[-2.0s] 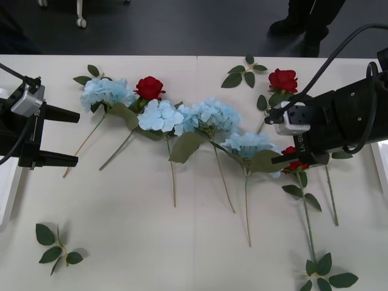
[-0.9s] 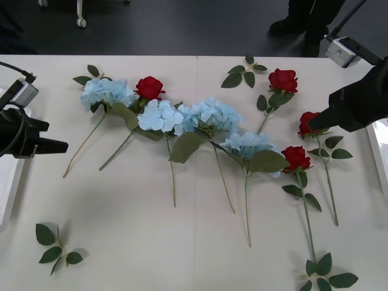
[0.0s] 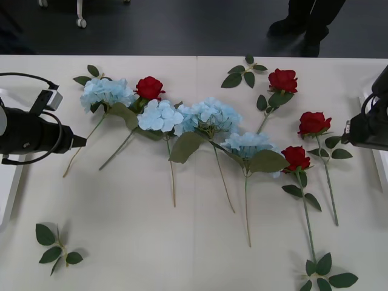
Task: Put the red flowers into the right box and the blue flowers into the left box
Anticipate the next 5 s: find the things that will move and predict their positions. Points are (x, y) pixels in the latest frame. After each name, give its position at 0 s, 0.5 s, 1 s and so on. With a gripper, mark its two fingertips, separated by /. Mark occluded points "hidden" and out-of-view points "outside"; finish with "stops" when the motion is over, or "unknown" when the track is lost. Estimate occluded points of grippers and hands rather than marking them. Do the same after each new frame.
blue hydrangea: (103, 115) (103, 115) (103, 115) (103, 115) (94, 108) (69, 97) (30, 91) hidden hidden hidden (1, 121)
red rose: (323, 158) (323, 158) (323, 158) (323, 158) (323, 158) (322, 158) (323, 157) (327, 155) (352, 135) hidden hidden
green leaf sprig: (94, 87) (94, 87) (94, 87) (94, 87) (87, 88) (78, 88) stops
robot's left gripper: (83, 141)/(54, 135) (92, 139)/(63, 131) (101, 139)/(73, 130) (107, 140)/(86, 134) (95, 136)/(95, 136) (72, 120)/(72, 120) (6, 128)/(5, 128) outside outside outside outside
robot's right gripper: (348, 141)/outside (351, 155)/outside (354, 166)/outside (317, 164)/(350, 158) (307, 168)/(338, 165) (309, 171)/(338, 166) (314, 184)/(340, 180) (331, 172)/(331, 172) (359, 153)/(359, 153) outside outside

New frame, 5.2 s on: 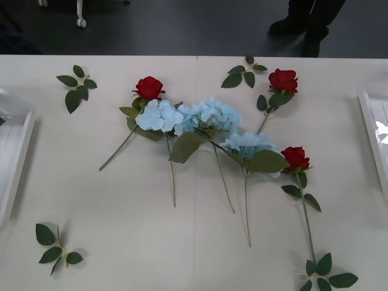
red rose: (136, 114) (136, 114) (136, 114) (136, 114) (137, 114) (138, 115) (137, 115) (134, 116) (125, 111) (118, 118) (118, 128)
robot's left gripper: outside (27, 127)/outside (93, 121)/(58, 118) (131, 122)/(101, 116) (143, 125)/(114, 119) (147, 131)/(119, 122) (137, 128)/(129, 126) (135, 128)/(134, 128) (122, 121)/(121, 121) (109, 118)/(109, 118) (119, 123)/(96, 114)
robot's right gripper: outside outside outside outside outside (349, 166)/(374, 167) (311, 199)/(334, 198) (300, 211)/(322, 212) (298, 217)/(319, 218) (300, 221)/(312, 221) (307, 220)/(307, 220)

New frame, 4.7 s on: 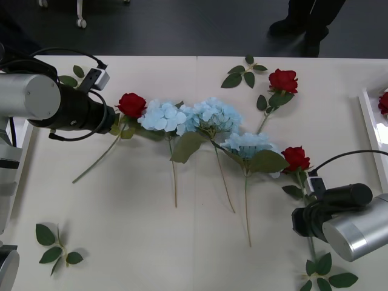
red rose: (117, 128) (118, 129) (118, 129) (119, 129) (119, 127) (117, 115) (119, 95) (134, 81) (145, 64) (157, 60) (184, 60)
red rose: (302, 193) (312, 190) (366, 162) hidden hidden hidden hidden hidden hidden hidden hidden
robot's left gripper: (113, 120)/(105, 117) (115, 127)/(86, 115) (121, 145)/(93, 132) (133, 150)/(107, 139) (123, 143)/(120, 141) (121, 130)/(121, 130) (116, 113)/(116, 113) (137, 115)/(137, 115) (157, 104)/(156, 103) (175, 108)/(175, 108) (196, 109)/(196, 109)
robot's right gripper: (306, 221)/(306, 221) (318, 217)/(318, 217) (375, 192)/(375, 192) outside outside outside outside outside outside outside (377, 77)/outside

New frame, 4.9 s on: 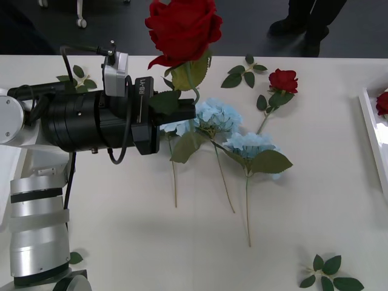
red rose: (184, 59) (187, 60) (188, 61) (188, 61) (188, 61) (188, 61) (188, 62) (195, 62) (199, 62) (266, 51) (343, 39)
robot's left gripper: (194, 108)/(194, 108) (196, 109)/(196, 109) (196, 109)/(196, 109) (196, 109)/(196, 109) (196, 109)/(196, 109) (196, 109)/(196, 109) (196, 109)/(196, 109) (197, 114)/(196, 104) (198, 134)/(195, 87) (197, 135)/(194, 89) (171, 123)/(167, 89)
robot's right gripper: outside (339, 78)/(370, 63) (277, 136)/(299, 110) (207, 139)/(225, 111) (195, 149)/(212, 120) (182, 149)/(199, 122) (176, 144)/(186, 128) (181, 137)/(181, 136) (183, 140)/(184, 139) (243, 89)/(243, 89) (325, 91)/(325, 91)

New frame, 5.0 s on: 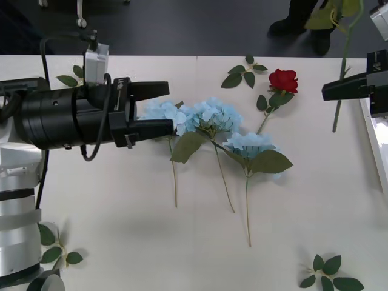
red rose: (343, 39) (382, 24) hidden hidden hidden hidden hidden hidden hidden hidden hidden
blue hydrangea: (164, 138) (164, 138) (164, 138) (164, 138) (164, 138) (164, 138) (165, 138) (165, 138) (164, 137) (152, 130) (101, 100)
robot's left gripper: (171, 123)/(167, 89) (148, 125)/(130, 101) (155, 142)/(125, 131) (157, 158)/(122, 156) (163, 158)/(129, 157) (175, 152)/(144, 153) (177, 157)/(146, 158) (177, 162)/(146, 162) (167, 164)/(158, 164) (164, 159)/(164, 159) (123, 132)/(122, 132)
robot's right gripper: (325, 91)/(325, 91) (385, 92)/(385, 92) outside outside outside outside outside outside (312, 110)/(348, 115) (284, 109)/(317, 114) (268, 114)/(297, 124)

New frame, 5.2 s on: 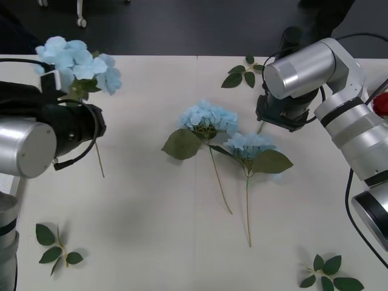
blue hydrangea: (80, 89) (24, 155) hidden (1, 193) stops
red rose: (275, 103) (275, 103) (275, 103) (275, 103) (284, 104) (301, 92) (332, 65) (356, 47) hidden hidden hidden
blue hydrangea: (252, 170) (252, 170) (252, 170) (253, 171) (265, 175) (276, 177) (273, 177) (267, 175) stops
robot's left gripper: (89, 124)/(89, 124) outside outside outside outside outside (36, 123)/(6, 143) (71, 120)/(45, 130) (84, 137)/(67, 121) (72, 152)/(67, 122) (63, 152)/(61, 118)
robot's right gripper: (260, 119)/(288, 129) (252, 114)/(277, 126) (252, 123)/(276, 136) (257, 126)/(271, 134) (264, 131)/(264, 132) (290, 116)/(291, 116) (317, 90)/(317, 90) (376, 66)/(377, 66) outside outside outside

